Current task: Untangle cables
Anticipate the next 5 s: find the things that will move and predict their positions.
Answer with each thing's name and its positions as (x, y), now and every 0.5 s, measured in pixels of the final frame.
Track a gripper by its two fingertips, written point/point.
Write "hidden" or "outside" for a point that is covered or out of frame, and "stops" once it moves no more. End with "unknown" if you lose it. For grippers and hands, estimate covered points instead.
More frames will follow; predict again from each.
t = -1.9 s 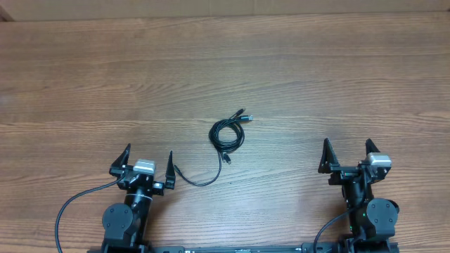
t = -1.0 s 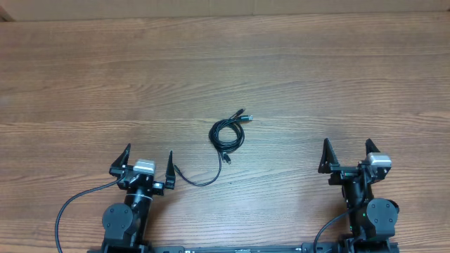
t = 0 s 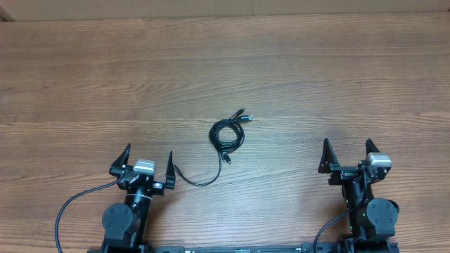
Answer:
robot's left gripper: (132, 146)/(170, 152) (132, 146)/(170, 152) (132, 146)/(170, 152) (129, 146)/(167, 151) (130, 147)/(168, 151) (127, 145)/(166, 148) (137, 134)/(174, 138) (155, 122)/(189, 126) (165, 121)/(195, 120) (186, 125)/(215, 128) (199, 134)/(219, 137)

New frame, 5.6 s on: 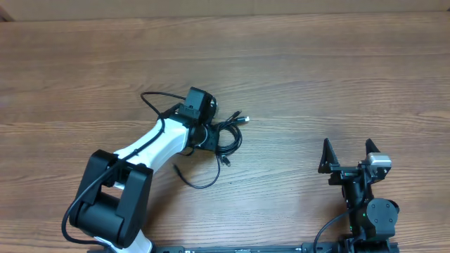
tangled black cables: (223, 142) (223, 143) (225, 145) (230, 152) (237, 151) (243, 148) stops
robot's left gripper: (204, 140)/(216, 142) (213, 140)/(213, 140) (216, 136)/(216, 136) (225, 142)/(225, 142) (234, 141)/(234, 142) (250, 141)/(250, 141) (235, 131)/(243, 139) (227, 126)/(239, 137) (228, 123)/(240, 134) (227, 119)/(240, 131) (236, 135)/(243, 143)
robot's right gripper: (329, 140)/(366, 140) (329, 140)/(366, 140) (329, 140)/(366, 140) (315, 144)/(346, 140) (300, 148)/(327, 143) (286, 150)/(308, 140) (287, 153)/(310, 148) (287, 158)/(311, 156) (296, 145)/(325, 143) stops

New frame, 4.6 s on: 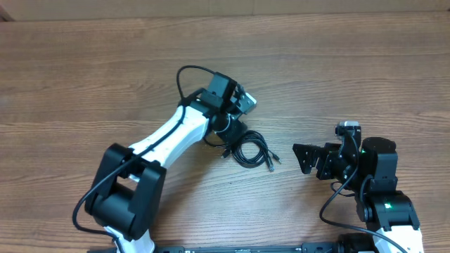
tangled black cables: (245, 148) (245, 148) (254, 148) (262, 149) (268, 151) (270, 152) (271, 152) (271, 149) (274, 150) (278, 152) (279, 153)
robot's left gripper: (229, 121)/(242, 134) (238, 138)/(241, 141) (242, 136)/(242, 136) (260, 140)/(260, 140) (268, 141)/(268, 141) (270, 142)/(270, 142) (272, 144)/(272, 144) (271, 143)/(271, 143) (277, 141)/(277, 141) (280, 145)/(280, 145) (283, 144)/(283, 144)
robot's right gripper: (296, 147)/(325, 145) (296, 147)/(325, 145) (294, 149)/(322, 148) (287, 148)/(310, 144) (287, 152)/(296, 150) (292, 152)/(292, 152) (309, 158)/(316, 160) (290, 150)/(302, 150) (289, 155)/(300, 153) (291, 151)/(302, 149) (293, 154)/(302, 152)

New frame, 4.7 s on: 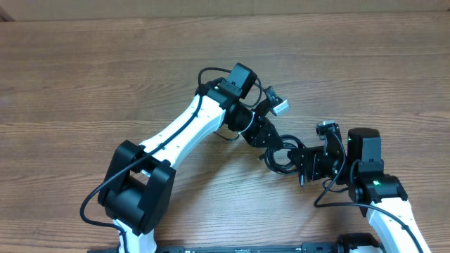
tangled black cables: (280, 153) (279, 152) (277, 150) (276, 149) (278, 150) (273, 144) (274, 140) (278, 141) (277, 141) stops
robot's left gripper: (282, 144)/(282, 144) (280, 145)/(281, 145) (277, 146)/(277, 146) (277, 144)/(277, 144) (281, 146)/(281, 146) (275, 140)/(275, 140) (274, 134)/(274, 134) stops
robot's right gripper: (290, 154)/(301, 152) (301, 151)/(311, 152) (313, 144)/(327, 151) (288, 148)/(298, 148) (288, 148)/(300, 147) (294, 146)/(306, 141) (286, 145)/(295, 138) (285, 142)/(297, 133) (286, 141)/(297, 133) (288, 140)/(294, 136) (291, 139)/(292, 139)

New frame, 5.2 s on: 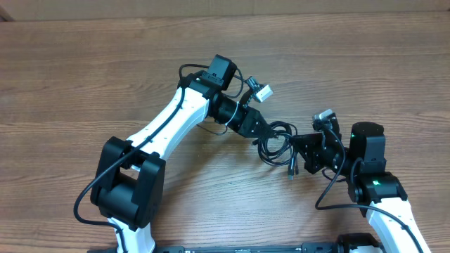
tangled black cables: (273, 143) (262, 141) (269, 141) (274, 144) (274, 145) (281, 142) (274, 140) (270, 139) (269, 139) (266, 141) (265, 142)
robot's left gripper: (272, 134)/(272, 134) (261, 135)/(261, 135) (267, 136)/(267, 136) (272, 137)/(272, 137) (271, 136)/(271, 136) (269, 139)/(269, 139) (268, 138)/(268, 138) (266, 138)/(266, 138) (267, 139)/(267, 139) (254, 137)/(254, 138) (251, 137)/(253, 138)
robot's right gripper: (293, 138)/(294, 138) (332, 152)/(333, 152) (294, 142)/(315, 141) (292, 146)/(299, 144) (299, 148)/(299, 148) (327, 162)/(332, 166) (315, 149)/(337, 163) (295, 141)/(315, 145) (285, 143)/(302, 144) (306, 149)/(328, 157) (312, 148)/(335, 157)

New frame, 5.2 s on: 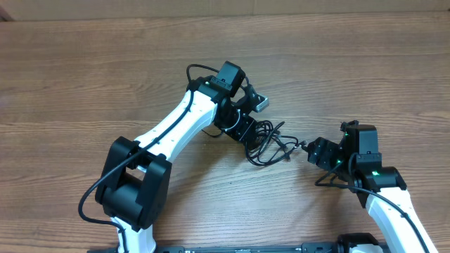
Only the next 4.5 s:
tangled black cables: (266, 142) (263, 137) (260, 132) (259, 130) (258, 130) (257, 131) (261, 137) (266, 146) (269, 147) (272, 147)
robot's left gripper: (252, 137)/(254, 138) (249, 135)/(259, 141) (247, 134)/(261, 143) (228, 125)/(250, 131) (229, 128)/(247, 127) (239, 127)/(239, 127) (252, 128)/(252, 128) (269, 135)/(269, 135) (274, 137)/(274, 137) (274, 137)/(274, 137)
robot's right gripper: (311, 147)/(336, 157) (311, 149)/(336, 160) (311, 150)/(336, 161) (311, 151)/(336, 162) (311, 151)/(336, 162) (307, 150)/(335, 161) (294, 141)/(320, 147) (295, 146)/(315, 151) (298, 155)/(305, 157) (303, 157)/(303, 157)

